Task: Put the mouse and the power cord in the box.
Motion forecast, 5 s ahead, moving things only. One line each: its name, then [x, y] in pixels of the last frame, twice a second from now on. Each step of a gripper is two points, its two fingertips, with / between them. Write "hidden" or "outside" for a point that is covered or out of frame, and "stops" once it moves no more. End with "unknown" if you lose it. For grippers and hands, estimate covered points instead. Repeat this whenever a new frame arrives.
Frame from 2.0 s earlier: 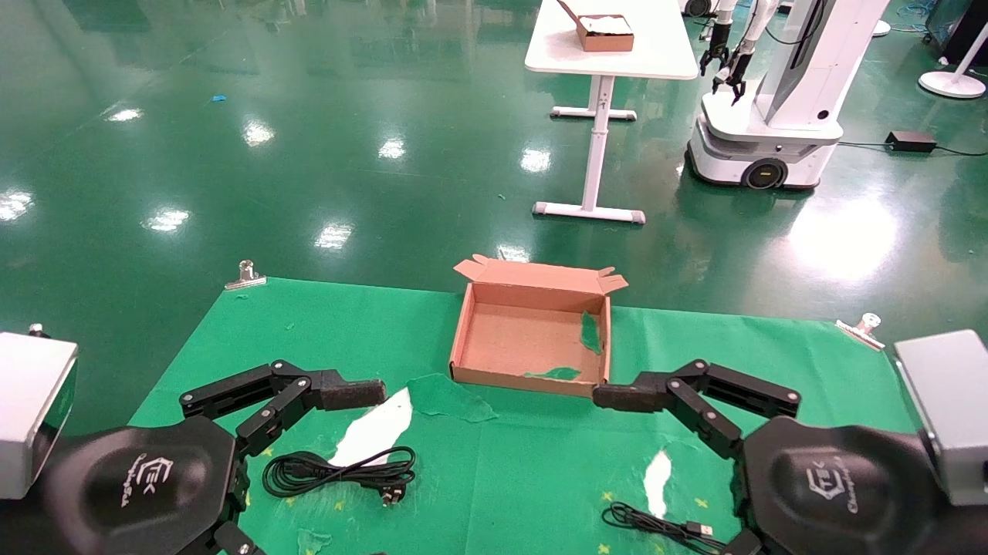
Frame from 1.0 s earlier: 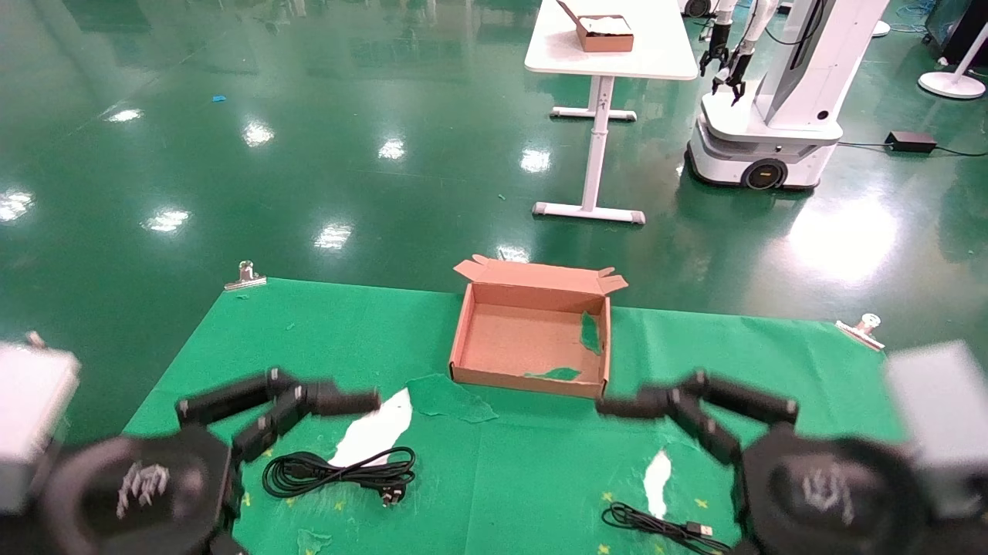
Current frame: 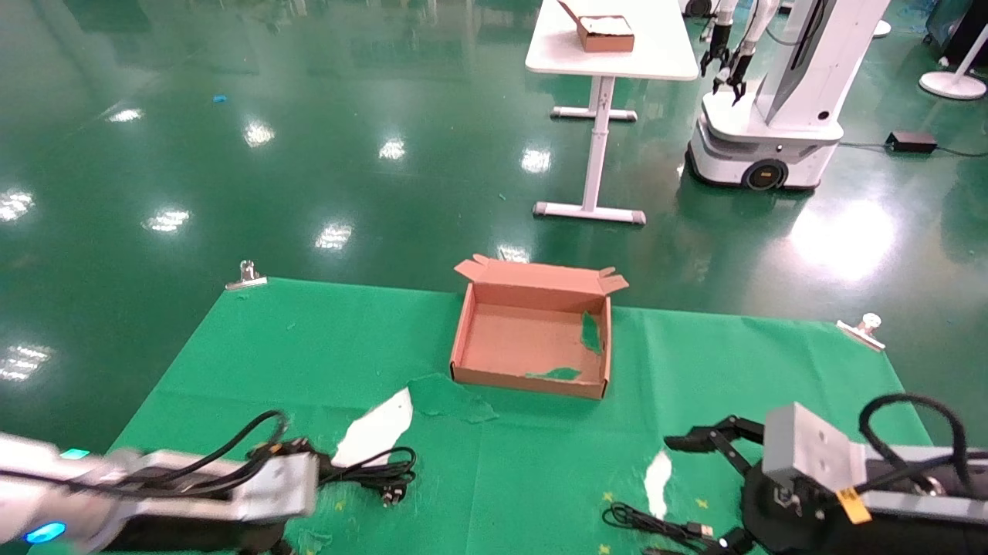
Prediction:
black coiled power cord: [338, 473] [338, 473] [338, 473] [338, 473] [338, 473] [339, 470] [341, 466] [343, 455] [344, 451] [349, 434] [406, 382]
black wired mouse: [732, 521] [732, 521] [732, 521] [732, 521] [732, 521] [732, 521] [732, 521] [732, 517] [732, 515] [735, 506] [745, 466]
robot's left gripper: [334, 552]/[341, 475] [332, 484]/[336, 423] [338, 479]/[340, 421] [342, 479]/[345, 421] [342, 478]/[345, 421] [342, 478]/[345, 421] [344, 474]/[347, 425] [348, 463]/[349, 436] [349, 455]/[350, 446] [350, 449]/[351, 441] [426, 362]/[426, 354]
robot's right gripper: [650, 523]/[667, 439] [655, 533]/[672, 448] [653, 541]/[668, 456] outside/[670, 483] [663, 534]/[660, 466] [660, 531]/[656, 467] [658, 527]/[654, 470] [653, 515]/[651, 480] [651, 503]/[650, 491] [652, 493]/[652, 488] [682, 414]/[683, 410]

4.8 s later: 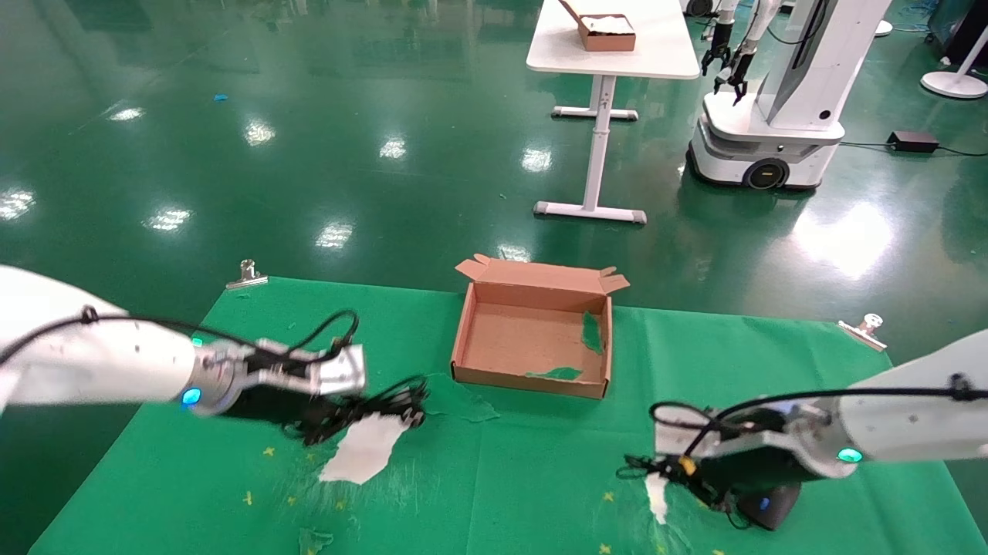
black coiled power cord: [357, 410] [480, 340] [528, 321] [525, 336] [523, 351] stops
black wired mouse: [739, 492] [754, 427] [725, 378] [667, 340] [610, 302] [561, 300] [519, 322] [515, 326] [520, 324] stops
robot's left gripper: [378, 408]/[378, 400] [494, 318]/[495, 310] [521, 325]/[523, 317] [521, 326]/[524, 314] [411, 282]/[410, 252] [332, 285]/[326, 237] stops
robot's right gripper: [665, 456]/[665, 451] [712, 362]/[713, 357] [749, 335]/[750, 330] [732, 324]/[733, 319] [630, 256]/[631, 251] [508, 254]/[509, 249] [521, 284]/[521, 279] [521, 288]/[521, 275] [516, 317]/[520, 283] [505, 369]/[522, 315] [511, 396]/[537, 332]

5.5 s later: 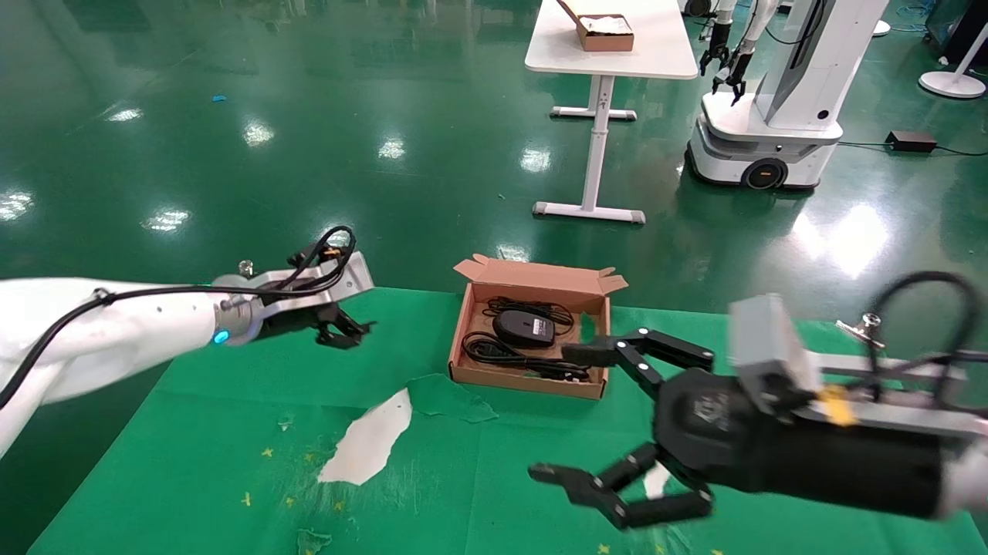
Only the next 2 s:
robot's left gripper: [371, 320]/[357, 268] [423, 352]/[398, 300] [438, 369]/[409, 309] [410, 442]/[391, 348] outside/[366, 430]
robot's right gripper: [546, 437]/[570, 352] [599, 524]/[608, 394] [602, 531]/[610, 398] stops

